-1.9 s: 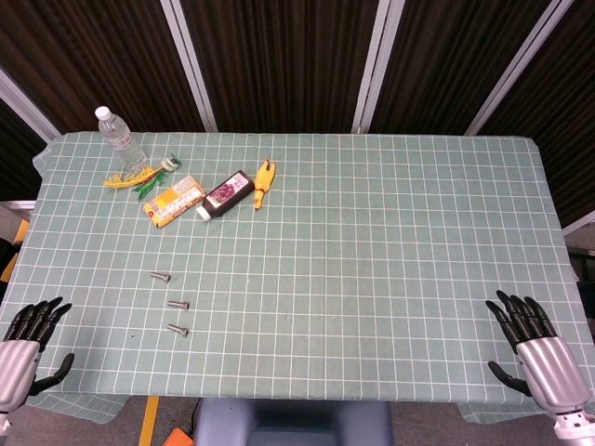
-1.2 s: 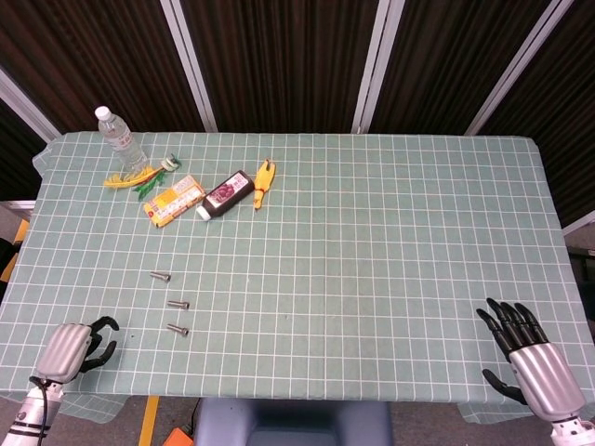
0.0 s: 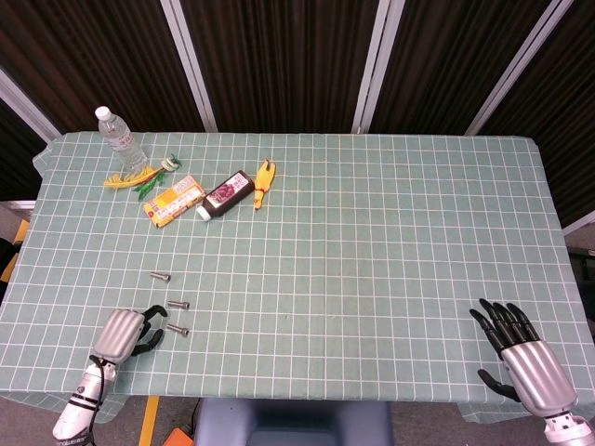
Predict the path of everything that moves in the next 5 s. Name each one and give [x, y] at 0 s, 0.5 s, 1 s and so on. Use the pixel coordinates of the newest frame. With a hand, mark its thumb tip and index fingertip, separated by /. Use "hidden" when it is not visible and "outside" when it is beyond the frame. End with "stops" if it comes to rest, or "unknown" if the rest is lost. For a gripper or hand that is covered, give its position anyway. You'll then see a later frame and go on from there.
left robot hand: [161, 331]/[166, 315] [167, 333]/[171, 321] [170, 333]/[172, 324] [168, 330]/[168, 324] [170, 331]/[171, 324] [175, 332]/[176, 325] [177, 334]/[178, 327] [178, 336]/[182, 325] [168, 325]/[174, 310] [162, 315]/[167, 300] [168, 309]/[172, 295]

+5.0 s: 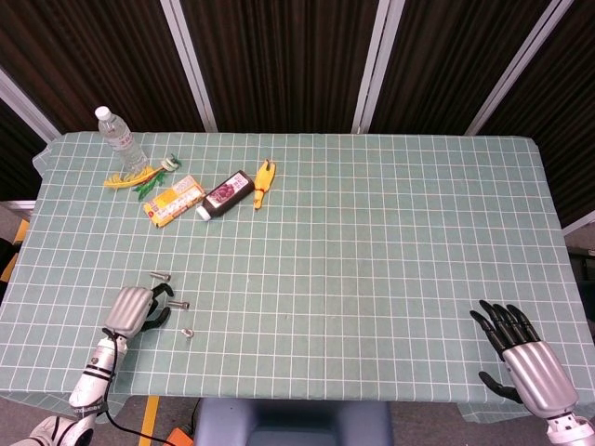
left robot hand: [168, 309]/[172, 295] [170, 309]/[172, 300] [171, 308]/[172, 302] [169, 308]/[171, 301] [165, 308]/[167, 301] [159, 310]/[162, 302] [158, 314]/[162, 307] [162, 315]/[166, 308] [165, 315]/[170, 309] stops

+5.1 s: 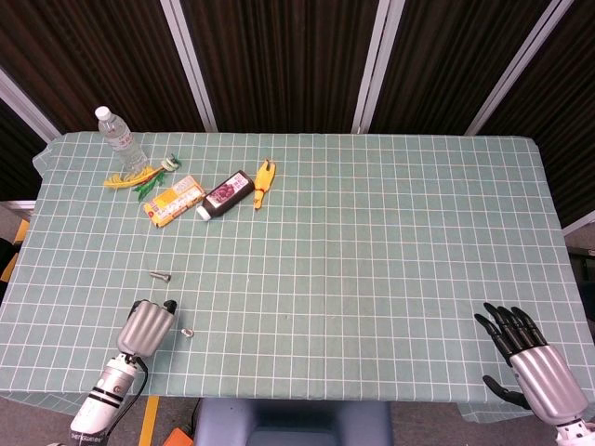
left robot hand: [164, 318]/[171, 309] [138, 297]/[146, 280] [154, 276]/[157, 263] [166, 276]/[168, 264] [159, 281]/[161, 269] [158, 281]/[159, 272] [156, 281]/[155, 273] [152, 279]/[152, 271] [147, 279]/[151, 270] [143, 280]/[147, 272] [143, 282]/[146, 274]

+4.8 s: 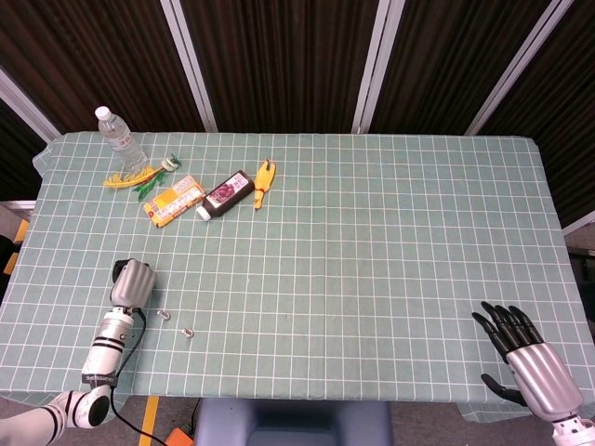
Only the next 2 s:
left robot hand: [142, 282]/[145, 274] [145, 282]/[148, 274] [150, 282]/[152, 275] [148, 282]/[155, 270] [139, 277]/[146, 251]

